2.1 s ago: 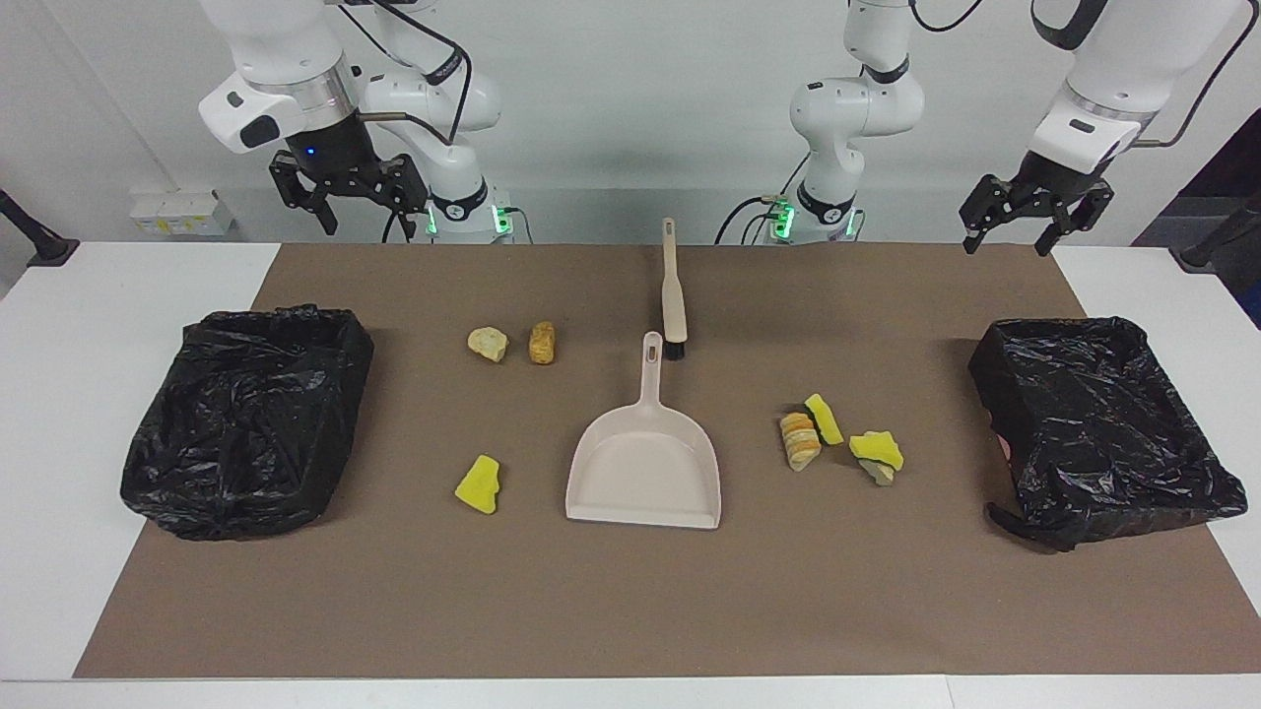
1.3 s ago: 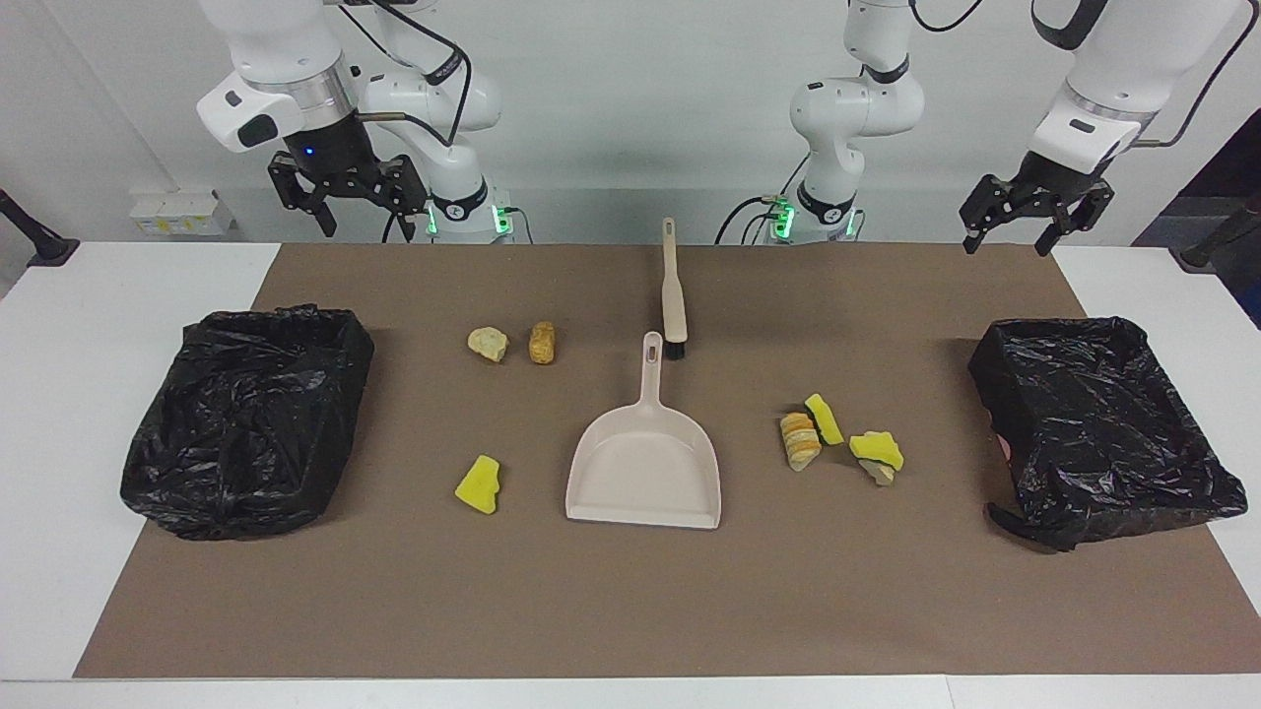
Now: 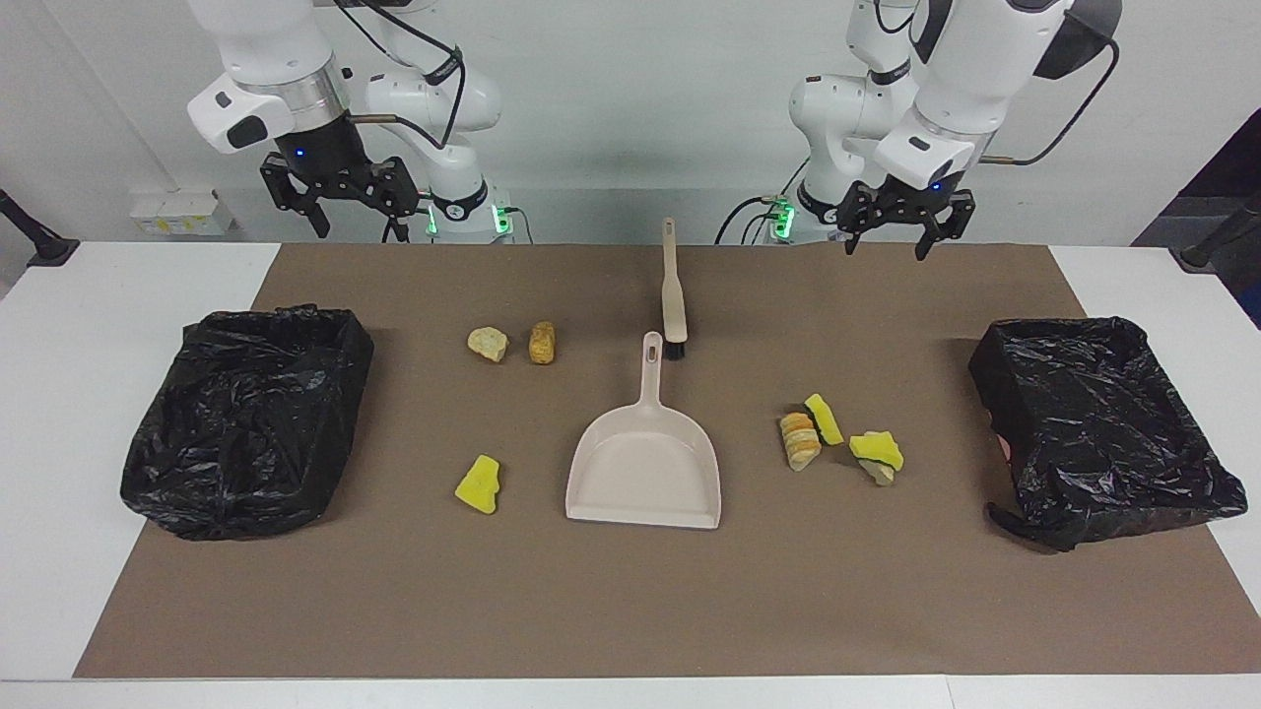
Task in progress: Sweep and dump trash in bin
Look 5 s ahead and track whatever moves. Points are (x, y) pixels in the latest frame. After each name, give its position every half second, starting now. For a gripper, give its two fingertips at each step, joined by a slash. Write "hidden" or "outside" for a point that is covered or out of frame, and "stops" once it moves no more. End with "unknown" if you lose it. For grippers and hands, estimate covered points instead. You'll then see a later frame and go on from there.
beige hand brush: (672, 295) (672, 295) (672, 295) (672, 295) (672, 295) (673, 296) (683, 299) (755, 315) (801, 324) (861, 360) (931, 406)
robot's left gripper: (853, 250)/(919, 255) (782, 264)/(843, 267) (706, 263)/(762, 267) (654, 266)/(701, 269) (636, 249)/(680, 253) (655, 254)/(672, 255) (676, 253)/(689, 253) (743, 264)/(757, 264) (828, 282)/(843, 281) (902, 324)/(919, 323) (926, 356)/(943, 355)
robot's right gripper: (327, 233)/(400, 237) (328, 233)/(400, 237) (328, 233)/(400, 236) (306, 233)/(377, 239) (326, 239)/(397, 245) (442, 300)/(511, 305) (534, 363)/(600, 366) (605, 400)/(665, 402) (613, 401)/(669, 404) (620, 380)/(664, 381) (642, 377)/(661, 377)

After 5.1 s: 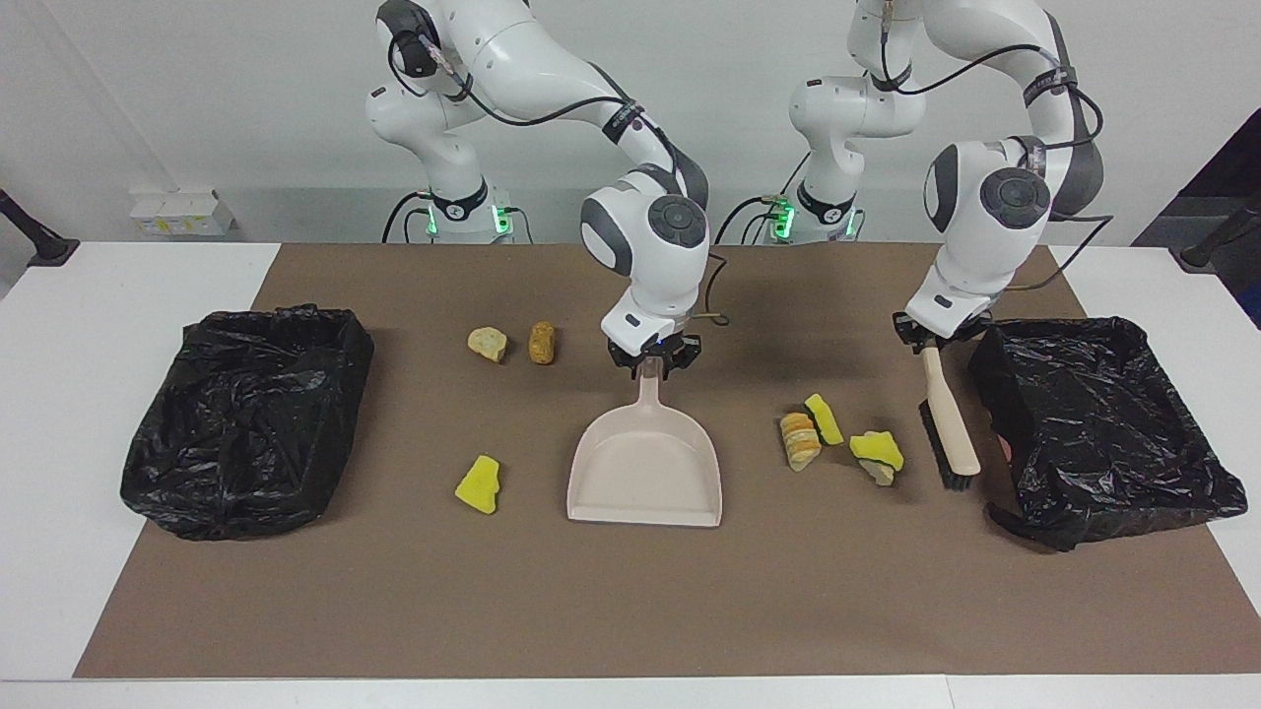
beige dustpan: (644, 455) (653, 452) (668, 446) (677, 434) (675, 419) (653, 413) (653, 408) (656, 406) (656, 406) (656, 406) (597, 408)
beige hand brush: (946, 416) (944, 419) (941, 420) (928, 416) (925, 412) (876, 418) (803, 411) (740, 398) (727, 380) (747, 365) (749, 341)
orange striped croissant: (798, 439) (798, 439) (798, 439) (798, 439) (798, 439) (792, 438) (749, 434) (686, 429) (644, 425) (644, 425) (585, 428)
oblong yellow sponge piece: (822, 418) (822, 418) (822, 418) (822, 418) (822, 418) (825, 414) (775, 406) (704, 390) (660, 376) (660, 376) (607, 376)
yellow sponge wedge: (877, 449) (877, 449) (877, 449) (877, 449) (877, 449) (847, 452) (777, 453) (712, 448) (684, 443) (684, 443) (625, 448)
pale ridged pastry: (875, 467) (875, 467) (875, 467) (875, 467) (875, 467) (854, 468) (789, 455) (715, 429) (677, 410) (678, 410) (625, 412)
robot's left gripper: (926, 356)/(943, 356) (917, 356)/(934, 355) (912, 356)/(928, 355) (881, 356)/(896, 353) (884, 364)/(898, 360) (846, 365)/(861, 363) (779, 360)/(794, 359) (716, 343)/(731, 343) (717, 316)/(732, 318) (764, 294)/(779, 293) (746, 276)/(761, 274)
robot's right gripper: (643, 377)/(660, 378) (648, 373)/(665, 373) (614, 371)/(631, 364) (597, 383)/(607, 369) (579, 395)/(582, 379) (569, 406)/(569, 390) (580, 403)/(579, 388) (579, 404)/(578, 388) (579, 404)/(578, 389) (574, 408)/(573, 392) (516, 409)/(517, 393)

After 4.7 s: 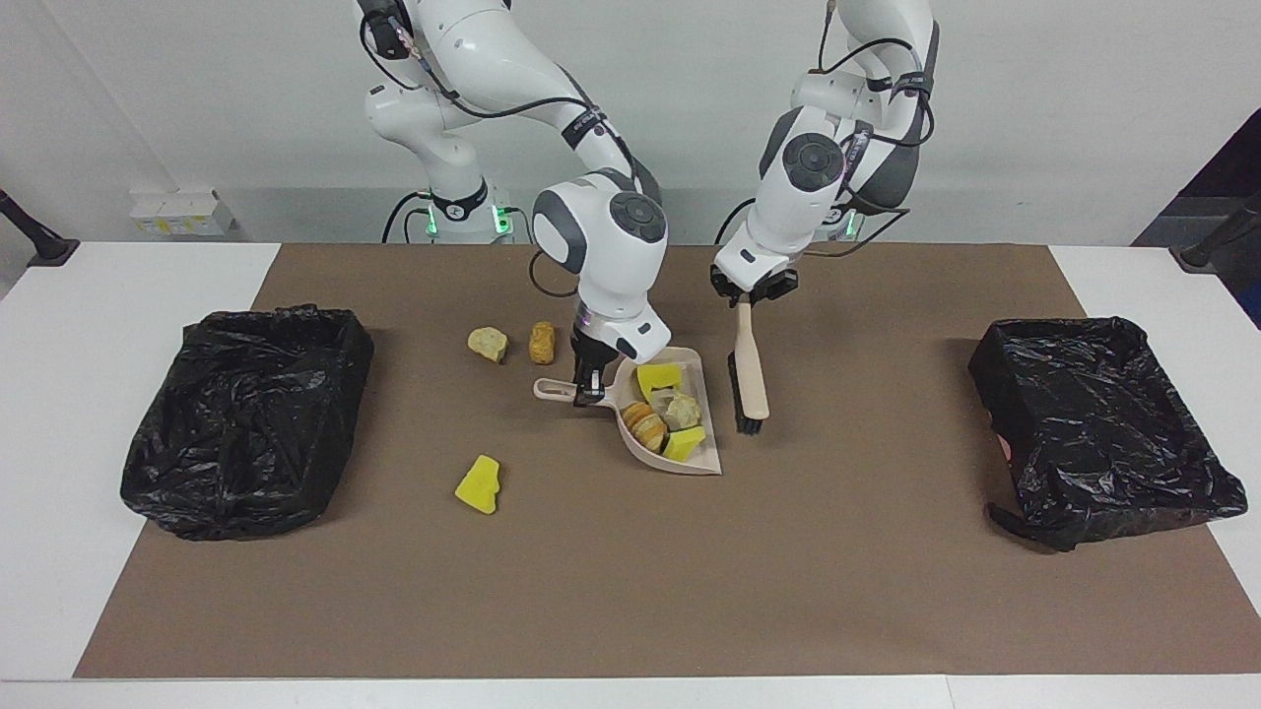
beige dustpan: (656, 406) (569, 410) (521, 408) (371, 382) (281, 366) (211, 364) (178, 383) (169, 377) (154, 369) (164, 370) (237, 396)
beige hand brush: (749, 364) (749, 330) (729, 325) (709, 322) stops
orange striped croissant: (644, 425) (557, 429) (510, 428) (351, 399) (260, 380) (184, 372) (157, 389) (251, 422) (292, 435) stops
oblong yellow sponge piece: (660, 376) (582, 376) (537, 374) (393, 350) (307, 335) (239, 333) (218, 351) (265, 369) (286, 376) (286, 376) hidden
yellow sponge wedge: (684, 443) (596, 451) (544, 449) (372, 423) (272, 406) (195, 400) (173, 426) (238, 452) (266, 463) stops
pale ridged pastry: (678, 410) (600, 413) (553, 410) (399, 386) (307, 370) (235, 368) (212, 394) (251, 411) (268, 418) (268, 418) hidden
robot's left gripper: (763, 289)/(778, 288) (731, 275)/(745, 273) (683, 278)/(697, 276) (682, 279)/(695, 277) (677, 280)/(698, 276) (674, 289)/(720, 280) (704, 307)/(751, 296) (763, 310)/(813, 301) (844, 312)/(898, 306) (925, 286)/(985, 284) (951, 245)/(1014, 244)
robot's right gripper: (562, 410)/(562, 395) (483, 405)/(485, 388) (352, 390)/(359, 373) (197, 350)/(209, 334) (91, 325)/(107, 310) (48, 308)/(67, 294) (80, 313)/(99, 300) (65, 303)/(83, 289) (43, 297)/(59, 281) (23, 283)/(42, 268) (154, 328)/(175, 316)

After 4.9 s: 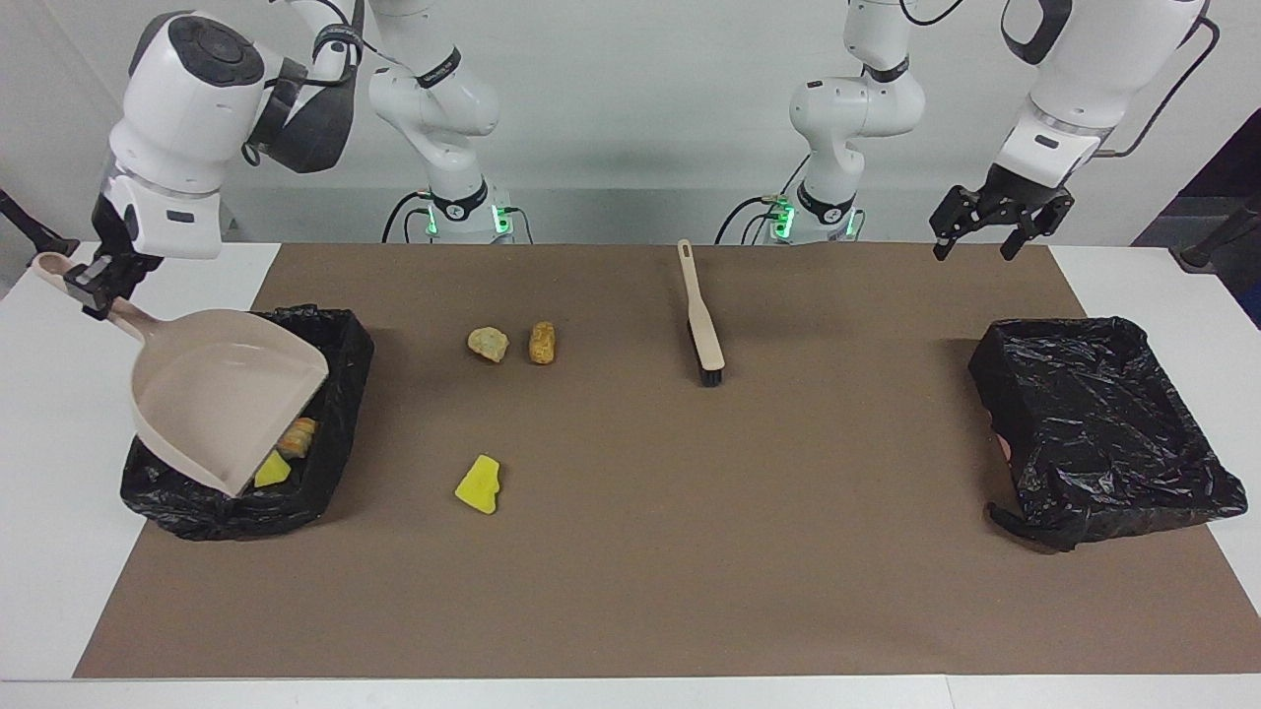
beige dustpan: (217, 388) (303, 421) (392, 456) (564, 519) (633, 506) (710, 476) stops
robot's left gripper: (947, 251)/(1010, 250) (956, 239)/(1020, 238) (955, 239)/(1020, 238) (955, 241)/(1020, 239) (958, 244)/(1023, 243) (961, 244)/(1025, 244) (959, 246)/(1024, 245) (959, 246)/(1024, 245) (961, 247)/(1025, 247) (969, 273)/(1035, 272) (965, 338)/(1030, 334)
robot's right gripper: (120, 320)/(140, 307) (258, 345)/(281, 336) (402, 391)/(425, 386) (547, 415)/(569, 414) (663, 405)/(682, 406) (702, 383)/(721, 382) (702, 390)/(720, 390) (700, 391)/(722, 390) (697, 382)/(740, 380) (679, 339)/(731, 337) (667, 292)/(718, 287)

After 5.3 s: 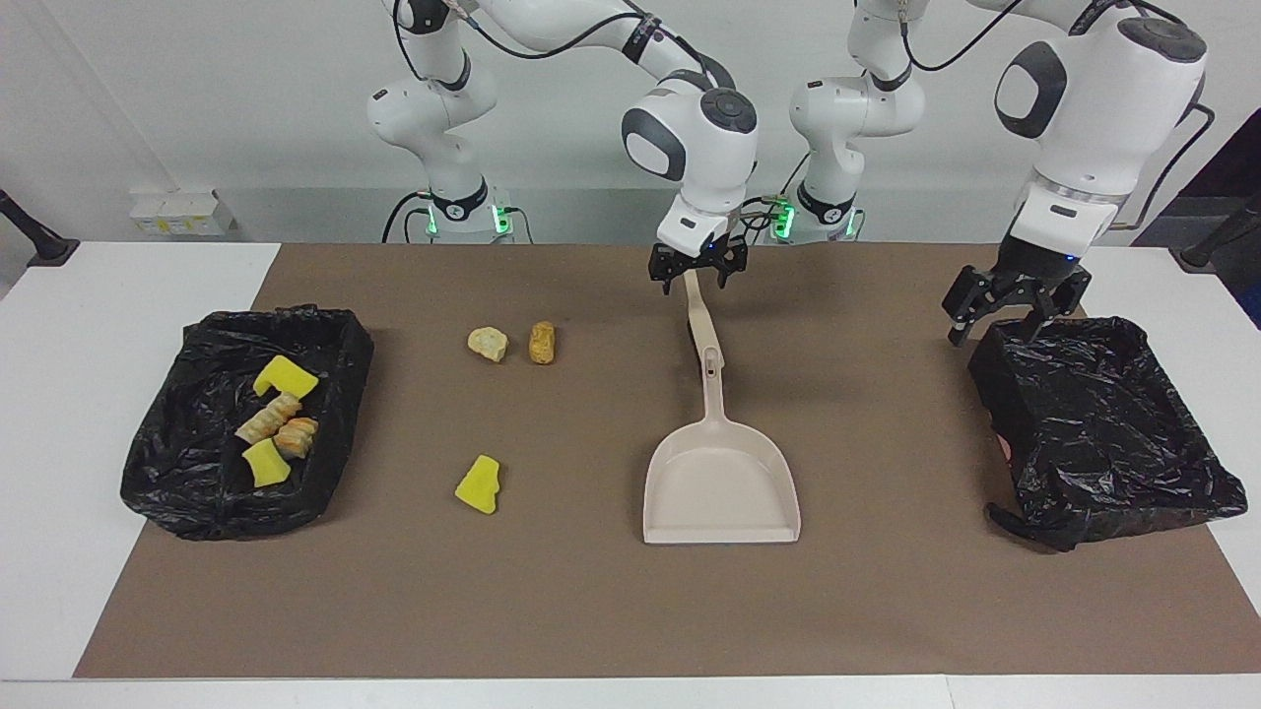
beige dustpan: (719, 475) (719, 475) (719, 475) (719, 475) (717, 475) (714, 476) (730, 488) (747, 460) (745, 425) (730, 406) (715, 393)
beige hand brush: (701, 319) (701, 319) (701, 319) (701, 319) (684, 316) (654, 310) (578, 300) (522, 291) (500, 286) (524, 304) (570, 339)
pale bread piece: (487, 343) (487, 343) (487, 343) (487, 343) (487, 343) (487, 343) (487, 343) (487, 343) (487, 343) (510, 364) (551, 402)
small brown bread roll: (542, 343) (542, 343) (542, 343) (542, 343) (542, 343) (542, 343) (542, 343) (542, 343) (542, 343) (557, 355) (583, 377)
robot's left gripper: (902, 367)/(967, 365) (822, 396)/(884, 393) (733, 413)/(792, 412) (696, 393)/(750, 397) (701, 388)/(739, 391) (713, 391)/(731, 394) (754, 404)/(771, 410) (822, 388)/(835, 401) (812, 361)/(821, 375) (794, 343)/(802, 357) (790, 346)/(798, 360)
robot's right gripper: (665, 286)/(712, 279) (673, 279)/(708, 271) (676, 276)/(701, 271) (682, 276)/(695, 274) (675, 264)/(689, 262) (639, 258)/(653, 260) (590, 248)/(604, 253) (548, 241)/(559, 248) (537, 238)/(547, 246) (558, 255)/(569, 262) (595, 290)/(607, 295)

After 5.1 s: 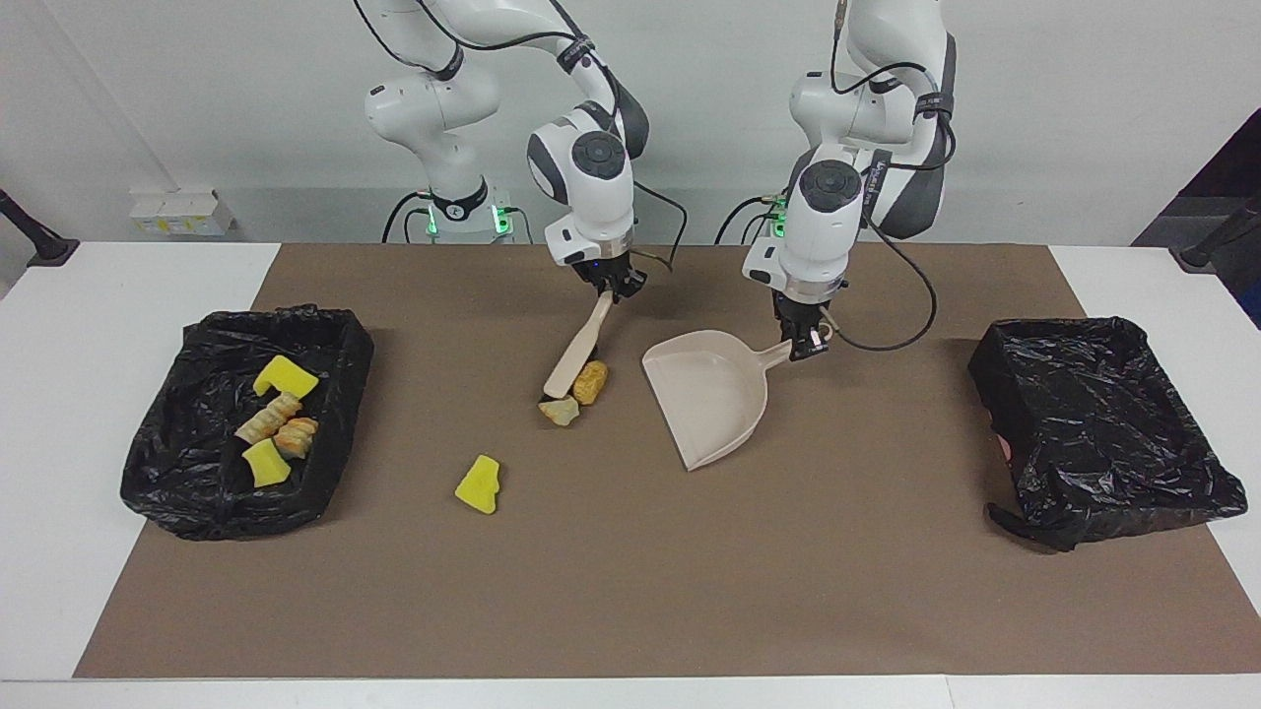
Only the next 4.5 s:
beige hand brush: (579, 347) (634, 348) (660, 340) (619, 367) (527, 431) (456, 468) (449, 466) (486, 449) (539, 431) (630, 394)
yellow sponge chunk: (477, 483) (477, 483) (477, 483) (477, 483) (477, 483) (477, 483) (492, 476) (525, 462) (575, 439) (657, 405)
pale bread piece: (560, 410) (599, 430) (597, 433) (597, 433) (597, 433) (597, 433) (597, 433) (597, 433) (615, 423) (677, 388)
small brown bread roll: (589, 382) (657, 393) (698, 394) (688, 398) (692, 400) (696, 403) (696, 405) (697, 406) (697, 406) (711, 405)
robot's right gripper: (604, 296)/(616, 301) (643, 300)/(656, 302) (663, 284)/(677, 282) (598, 316)/(613, 314) (508, 373)/(524, 372) (418, 407)/(435, 405) (413, 398)/(429, 396) (478, 378)/(493, 374) (562, 351)/(576, 346) (623, 325)/(636, 320)

